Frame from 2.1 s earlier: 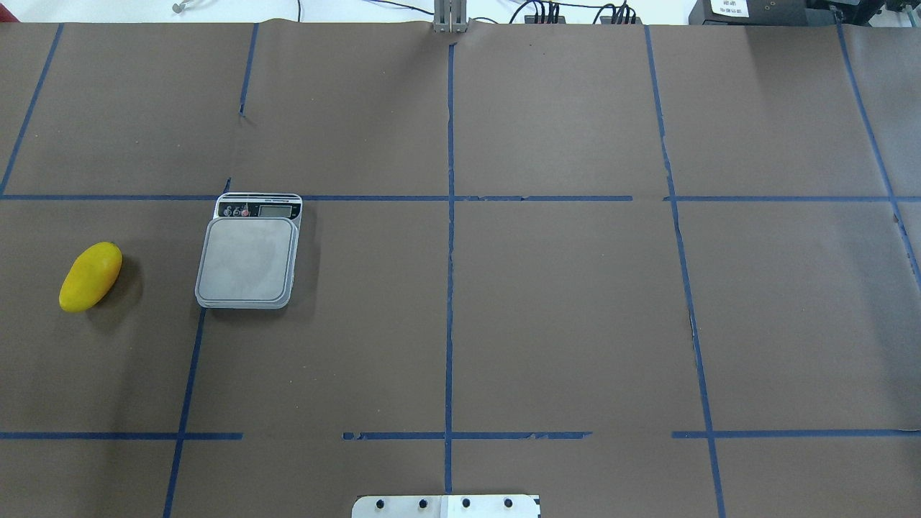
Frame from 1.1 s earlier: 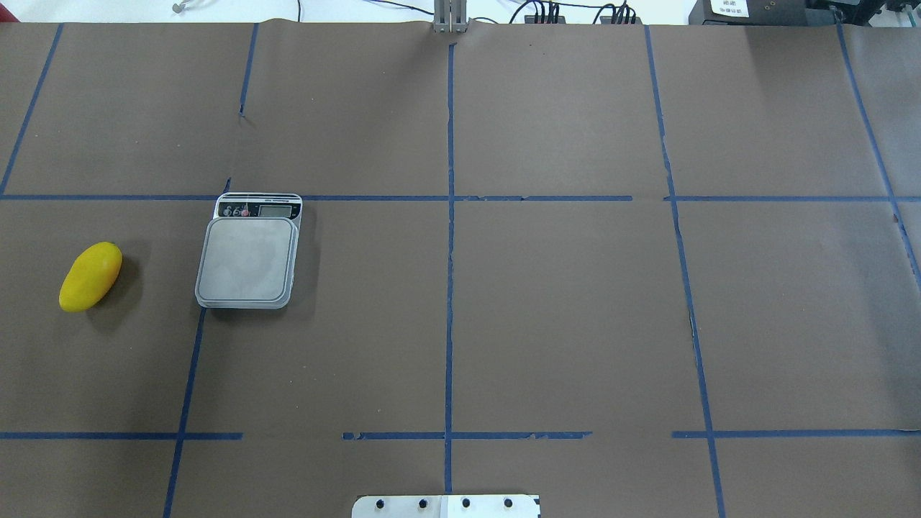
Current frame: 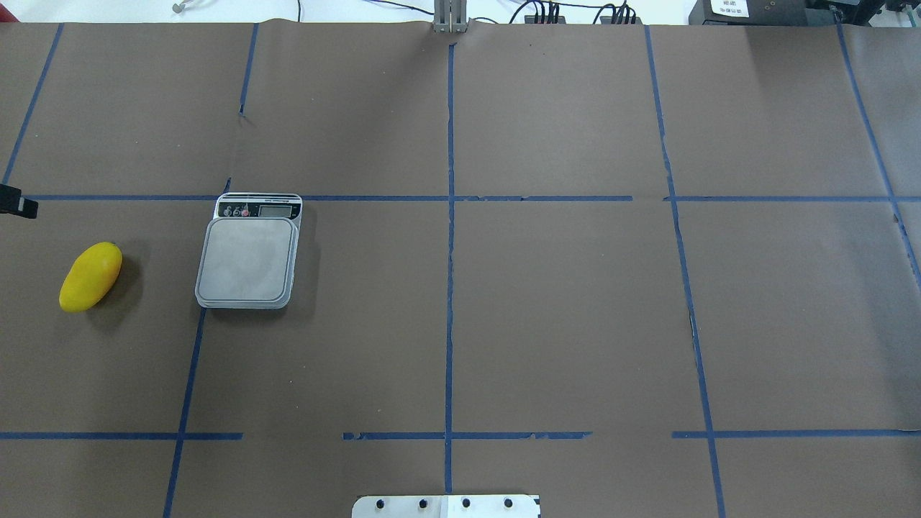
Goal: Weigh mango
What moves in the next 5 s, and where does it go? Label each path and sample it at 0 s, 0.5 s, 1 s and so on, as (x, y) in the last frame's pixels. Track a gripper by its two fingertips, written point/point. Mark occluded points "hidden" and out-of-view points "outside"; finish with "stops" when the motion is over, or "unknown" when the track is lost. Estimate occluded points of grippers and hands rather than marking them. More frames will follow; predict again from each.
yellow mango: (91, 276) (91, 276) (91, 276) (91, 276) (91, 276) (91, 275) (74, 265) (14, 234) (66, 196) (139, 165) (217, 196)
robot's left gripper: outside/(30, 211) (37, 222)/(95, 229) (55, 234)/(110, 244) (63, 258)/(114, 269) (70, 271)/(119, 282) (71, 273)/(119, 284) (65, 266)/(98, 275) outside/(34, 241) outside/(36, 164) (137, 172)/(178, 172) (209, 201)/(245, 201)

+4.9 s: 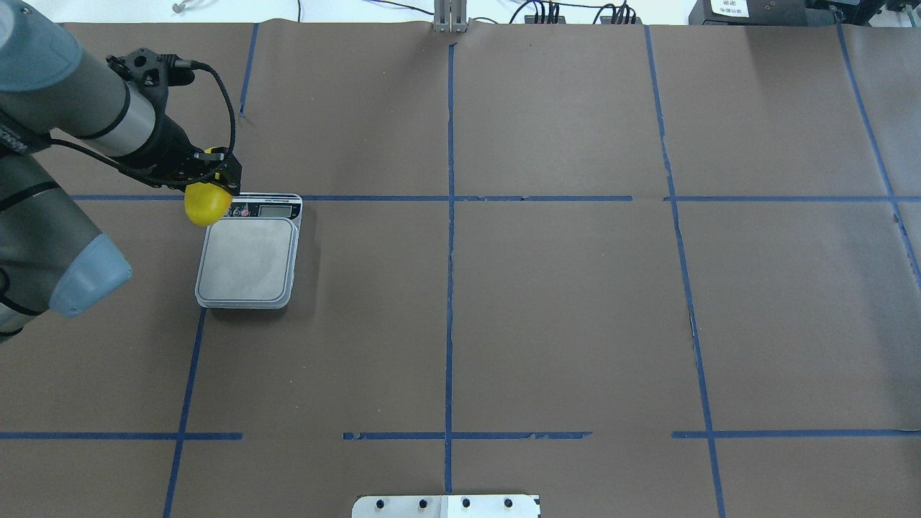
yellow mango: (209, 187) (233, 215) stops
robot's left gripper: (197, 192)/(235, 192) (220, 219)/(255, 220) (210, 224)/(252, 225) (202, 209)/(255, 212) (114, 146)/(175, 148) outside/(35, 104) outside outside outside outside outside

